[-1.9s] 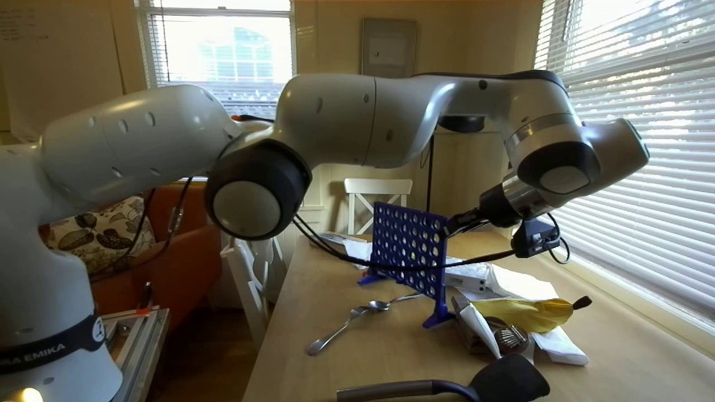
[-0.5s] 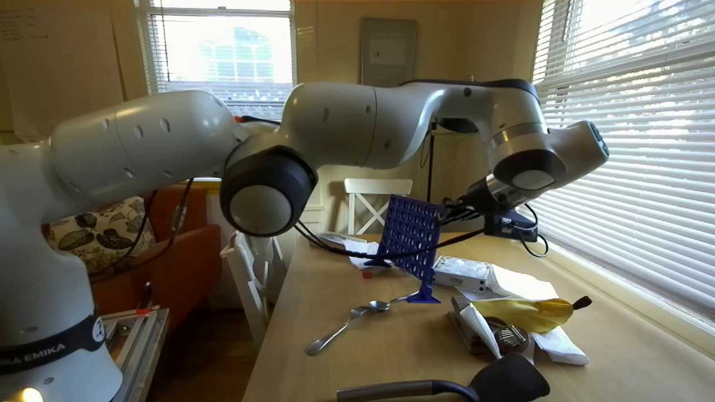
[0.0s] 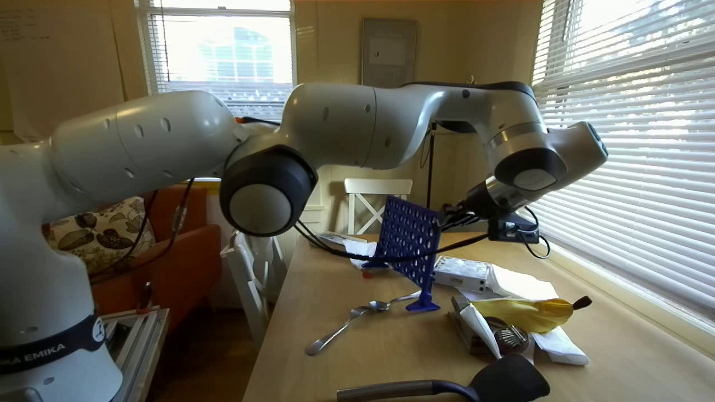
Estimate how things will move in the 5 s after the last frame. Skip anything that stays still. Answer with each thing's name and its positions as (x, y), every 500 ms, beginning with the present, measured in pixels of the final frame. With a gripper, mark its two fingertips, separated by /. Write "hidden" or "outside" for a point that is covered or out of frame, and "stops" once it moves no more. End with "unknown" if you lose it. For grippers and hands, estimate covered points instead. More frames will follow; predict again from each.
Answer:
gripper: (440, 232)/(433, 232) (445, 234)/(426, 231) (453, 220)/(429, 215) (464, 171)/(440, 171) (478, 139)/(449, 141) (498, 149)/(464, 151) (496, 168)/(462, 165) (456, 178)/(427, 166) (447, 179)/(420, 164) (424, 182)/(403, 163) (413, 182)/(398, 164)

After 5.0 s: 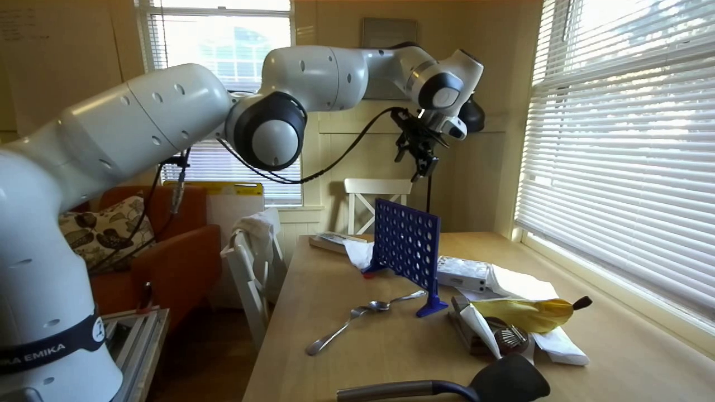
gripper: (413, 182)/(398, 164) (414, 185)/(400, 167) (414, 213)/(399, 195) (424, 221)/(406, 205) (425, 230)/(405, 215) (418, 236)/(399, 220) (421, 238)/(402, 222) (426, 242)/(406, 225) (426, 246)/(406, 228) stops

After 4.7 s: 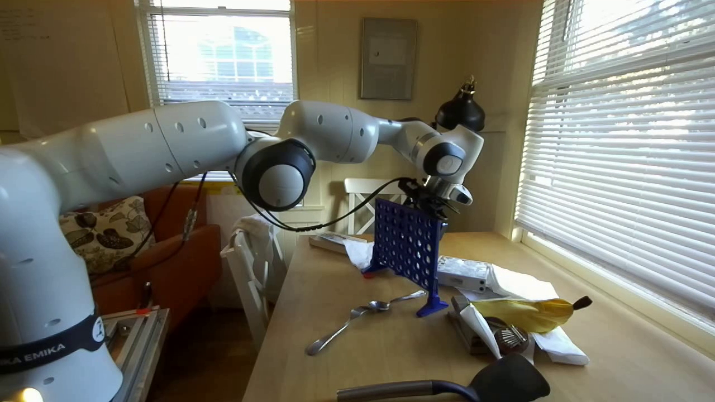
gripper: (422, 248)/(403, 230) (423, 243)/(404, 225) (431, 233)/(411, 216) (440, 231)/(419, 216) (440, 233)/(420, 218) (433, 241)/(415, 225) (429, 247)/(412, 230) (428, 254)/(413, 237) (423, 253)/(416, 245) (420, 249)/(420, 249) (427, 234)/(427, 233)

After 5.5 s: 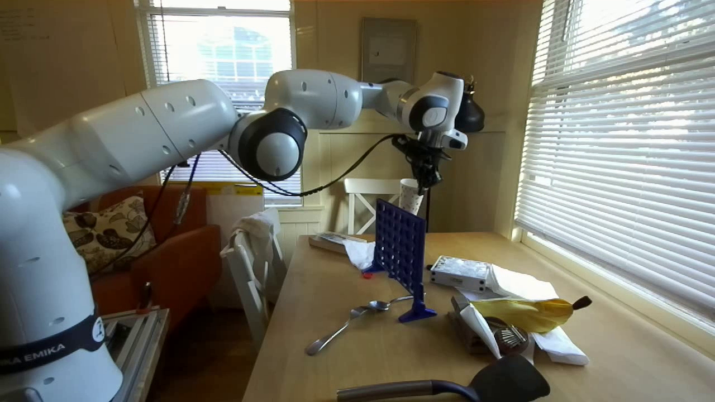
dotted paper cup: (410, 198) (370, 177) (340, 165) (331, 165) (333, 163) (336, 158) (338, 152) (342, 145) (347, 144) (365, 135) (384, 124)
gripper: (422, 196)/(421, 195) (385, 165)/(384, 165) (342, 159)/(342, 159) (336, 158)/(336, 158) (337, 158)/(337, 158) (344, 154)/(344, 154) (339, 140)/(339, 140) (341, 129)/(342, 130) (345, 131)/(345, 131) (369, 121)/(369, 121) (386, 109)/(387, 109)

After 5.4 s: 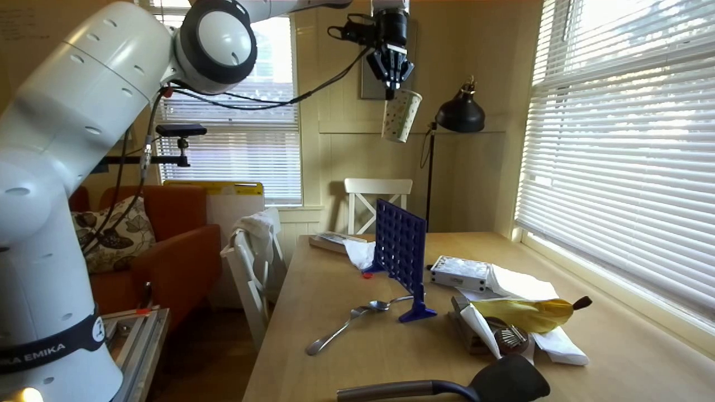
dotted paper cup: (400, 115) (426, 106) (452, 97) (474, 90) (479, 93) (495, 179) (491, 245) (507, 265) (532, 276) (545, 294) (558, 312)
gripper: (392, 99)/(393, 99) (396, 98)/(397, 98) (442, 67)/(443, 68) (471, 66)/(472, 66) (476, 67)/(477, 67) (509, 150)/(510, 150) (497, 248)/(497, 248) (510, 251)/(510, 251) (536, 266)/(537, 265) (542, 269)/(543, 268) (551, 295)/(552, 294)

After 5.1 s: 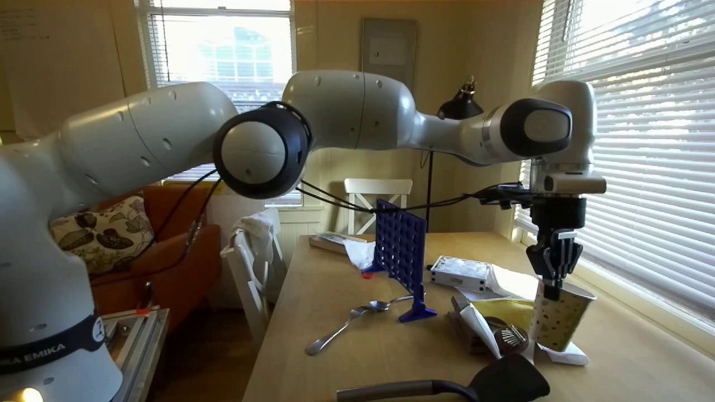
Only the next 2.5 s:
dotted paper cup: (560, 315) (572, 348) stops
gripper: (553, 299)/(554, 299) (561, 328)/(562, 328) (561, 341)/(563, 340) (571, 336)/(573, 336) (561, 328)/(565, 327) (550, 325)/(574, 318)

